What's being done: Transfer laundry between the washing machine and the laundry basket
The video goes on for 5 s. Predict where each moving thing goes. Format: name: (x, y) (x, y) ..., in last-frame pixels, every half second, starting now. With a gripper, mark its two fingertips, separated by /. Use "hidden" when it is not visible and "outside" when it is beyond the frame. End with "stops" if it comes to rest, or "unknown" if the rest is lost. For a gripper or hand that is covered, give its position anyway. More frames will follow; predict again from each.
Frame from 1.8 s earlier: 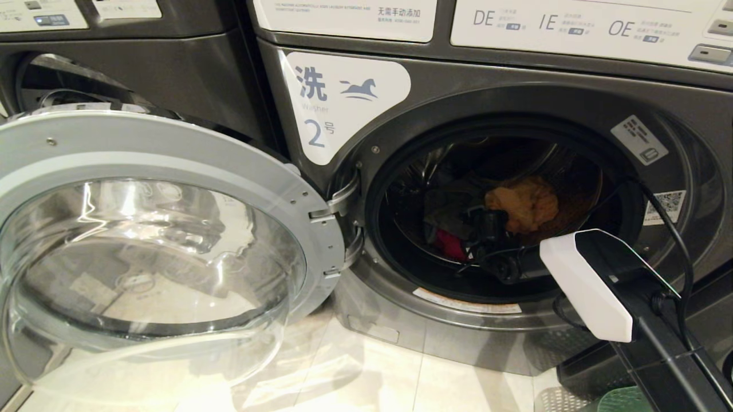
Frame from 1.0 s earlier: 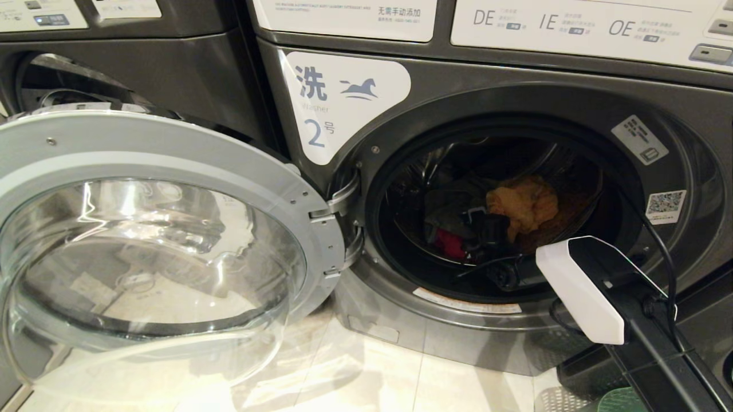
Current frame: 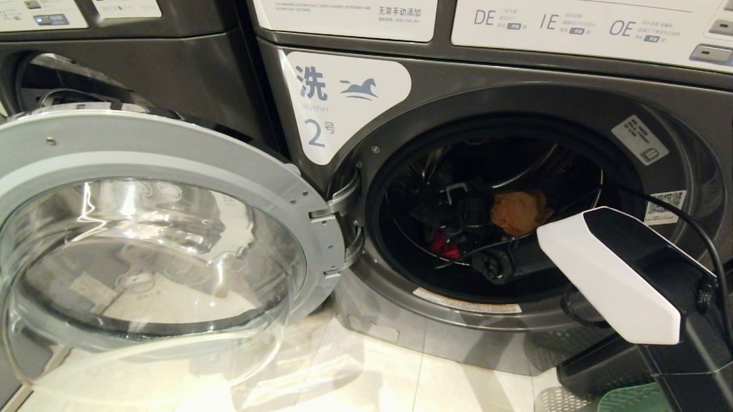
grey denim jeans: (450, 209) (456, 224) (459, 236) (464, 240) (459, 245) (455, 250) (454, 255) stops
yellow garment: (514, 213) (522, 230) (526, 238) (531, 247) (525, 250) (522, 253) stops
robot gripper: (460, 205)/(468, 204) (470, 224)/(478, 223) (492, 237)/(500, 236) (514, 238)/(522, 237) (496, 234)/(504, 233) (481, 231)/(489, 230) (472, 229)/(480, 228) (465, 230)/(483, 226) (458, 233)/(494, 224) (456, 243)/(503, 228) (460, 260)/(510, 237)

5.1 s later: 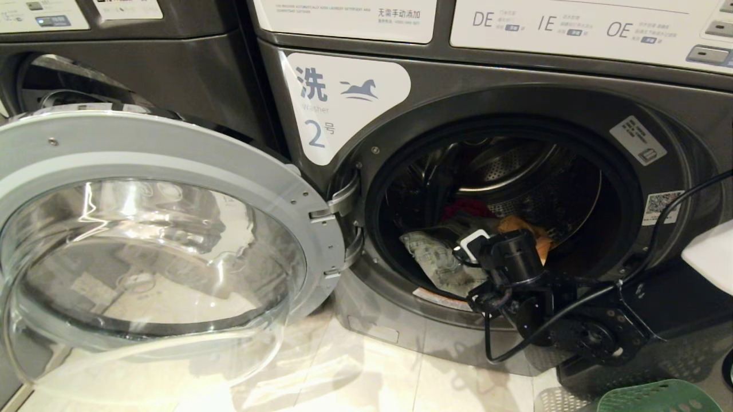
grey denim jeans: (455, 260) (455, 260) (455, 260) (455, 259) (454, 258) (454, 256) (454, 255) (463, 250) (500, 257) (544, 268) (587, 279)
yellow garment: (520, 257) (520, 257) (520, 257) (520, 257) (519, 256) (519, 255) (519, 255) (526, 253) (537, 245) (548, 235) (560, 225)
robot gripper: (460, 262)/(511, 238) (466, 262)/(516, 237) (463, 257)/(512, 233) (468, 253)/(509, 234) (474, 251)/(498, 240) (480, 250)/(489, 245) (479, 248)/(486, 244) (489, 245)/(497, 242) (540, 228)/(548, 224) (602, 207)/(609, 202) (663, 186)/(670, 180)

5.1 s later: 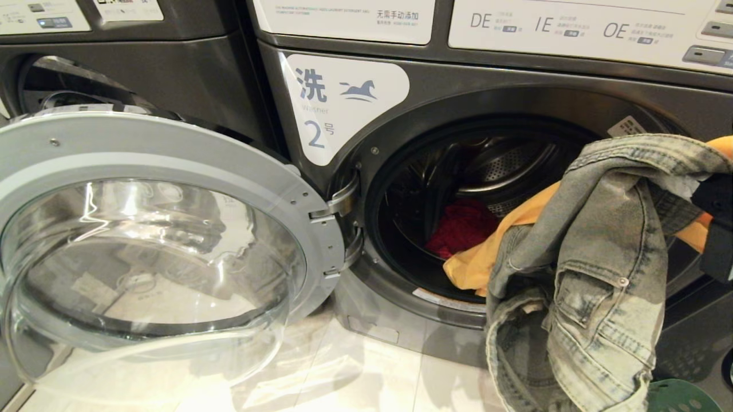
grey denim jeans: (593, 280) (591, 280) (611, 282) (630, 285) (646, 293) (591, 281) (541, 283) (506, 295) (472, 307) (436, 313) (420, 321)
yellow garment: (561, 223) (531, 234) (529, 238) (543, 238) (553, 260) (552, 245) (545, 248) (538, 268) (531, 288) (499, 300) (480, 311)
red garment: (463, 228) (411, 226) (333, 238) (241, 259) (196, 273) (190, 276) stops
robot gripper: (671, 183)/(678, 177) (693, 175)/(700, 169) outside outside outside (673, 179)/(678, 171) (631, 192)/(636, 185) (568, 212)/(573, 206) (505, 232)/(510, 227) (470, 244)/(475, 239) (449, 255)/(458, 246)

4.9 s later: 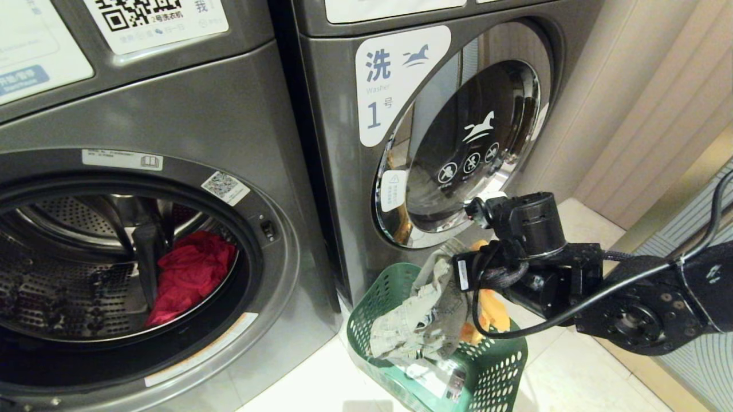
grey denim jeans: (421, 318) (413, 342) (414, 351) (415, 357) (419, 358) (458, 369) (521, 383) hidden hidden hidden hidden
yellow garment: (483, 307) (458, 338) (449, 343) (443, 346) (448, 347) (492, 361) (552, 381) hidden hidden hidden hidden
red garment: (190, 276) (190, 276) (190, 276) (190, 276) (198, 273) (262, 248) (353, 229) (434, 230) (486, 238) stops
robot gripper: (451, 252)/(457, 246) (434, 278)/(462, 249) (428, 292)/(466, 258) (437, 308)/(481, 271) (471, 325)/(514, 288) (476, 323)/(518, 286) (481, 323)/(523, 286) (486, 326)/(529, 291) (487, 337)/(534, 303) (464, 310)/(521, 285) (462, 289)/(519, 273)

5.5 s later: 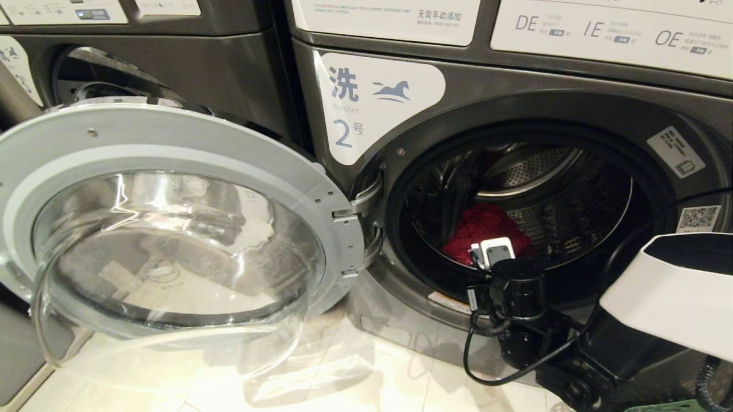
red garment: (487, 238) (487, 238) (487, 238) (487, 238) (487, 238) (487, 238) (487, 238) (488, 230) (492, 212) stops
robot gripper: (460, 269)/(518, 262) (454, 236)/(505, 232) (446, 219)/(489, 213) (445, 223)/(486, 216) (446, 226)/(486, 218) (447, 227)/(486, 219) (449, 227)/(488, 219) (455, 223)/(494, 215) (461, 215)/(500, 207) (462, 213)/(501, 205) (467, 215)/(500, 208)

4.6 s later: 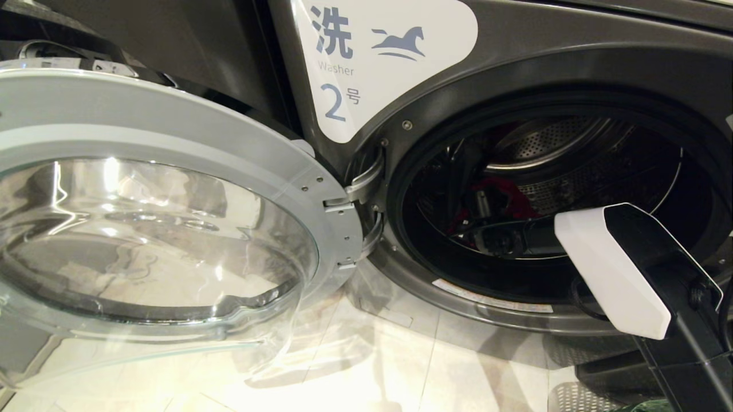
red garment: (494, 208) (494, 208) (494, 209) (493, 210) (490, 217) (487, 223) (486, 227) (497, 243) (527, 260) (558, 277) (584, 292)
robot gripper: (463, 213)/(502, 205) (468, 215)/(499, 209) (479, 214)/(489, 211) (481, 211)/(488, 209) (479, 206)/(485, 203) (477, 200)/(484, 198) (482, 203)/(489, 200) (529, 229)/(537, 225) (574, 239)/(581, 232) (618, 247)/(624, 238) (656, 254)/(662, 244)

